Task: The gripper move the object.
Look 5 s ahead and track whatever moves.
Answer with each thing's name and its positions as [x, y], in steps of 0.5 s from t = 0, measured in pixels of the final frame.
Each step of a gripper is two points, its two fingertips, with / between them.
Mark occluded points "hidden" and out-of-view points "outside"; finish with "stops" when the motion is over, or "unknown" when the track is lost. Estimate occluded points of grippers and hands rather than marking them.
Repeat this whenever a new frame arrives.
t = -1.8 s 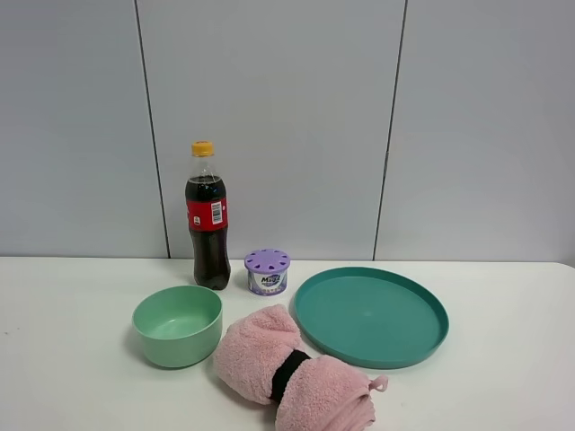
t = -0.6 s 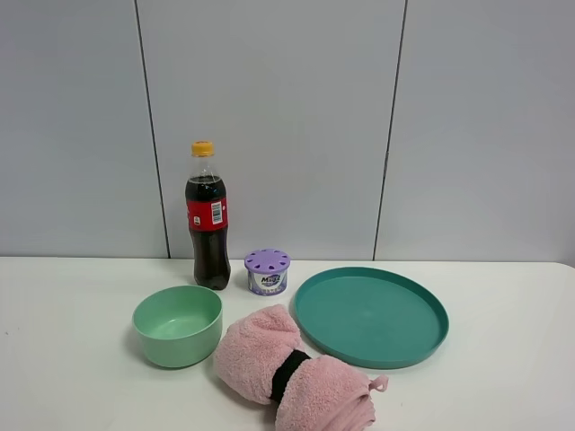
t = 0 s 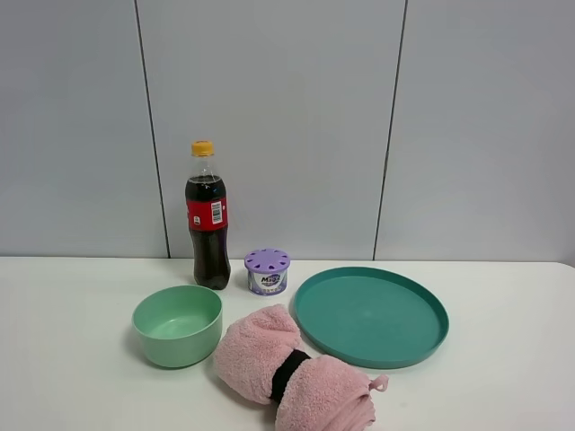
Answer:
cola bottle with yellow cap: [208, 220] [208, 220] [208, 220] [208, 220] [208, 220] [208, 220] [208, 220] [208, 220] [208, 220] [211, 219] [212, 160]
black robot gripper: outside [158, 198]/[152, 188] [188, 198]/[179, 189] [216, 200]/[205, 190] [217, 223]/[205, 211] [221, 215]/[209, 206] [231, 215]/[216, 206] [239, 216]/[222, 208] [241, 216]/[223, 208] [240, 215]/[227, 210] [243, 157]/[230, 153]

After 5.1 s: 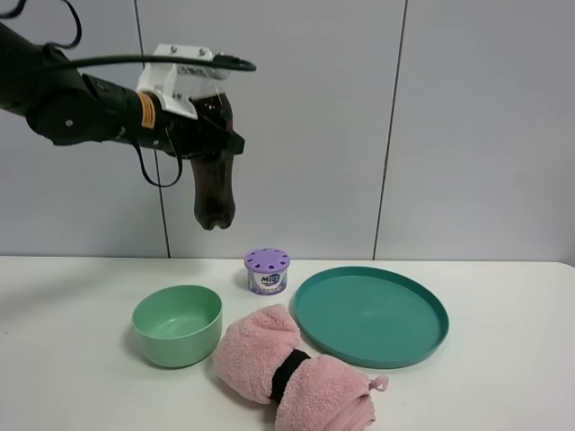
cola bottle with yellow cap: [212, 148] [300, 147] [389, 147] [447, 173] [466, 234] [459, 287] [457, 301] [453, 313] [450, 312] [447, 310] [441, 306]
black robot gripper: [243, 145]/[230, 142] [342, 151]/[324, 144] [441, 157]/[417, 147] [503, 188]/[476, 174] [520, 250]/[489, 234] [509, 311]/[480, 290] [499, 330]/[471, 312] [495, 346]/[467, 322] [492, 343]/[463, 318] [495, 335]/[460, 307] [507, 321]/[459, 286]

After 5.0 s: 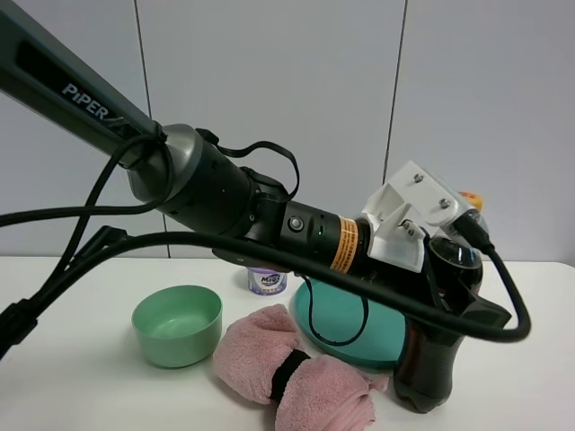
black robot gripper: [507, 321]/[459, 286] [502, 285]/[458, 260] [517, 266]/[467, 250] [514, 294]/[464, 268] [460, 297]/[423, 268] [462, 289]/[422, 265] [421, 311]/[388, 284] [281, 271]/[257, 249] [110, 211]/[96, 197] outside outside

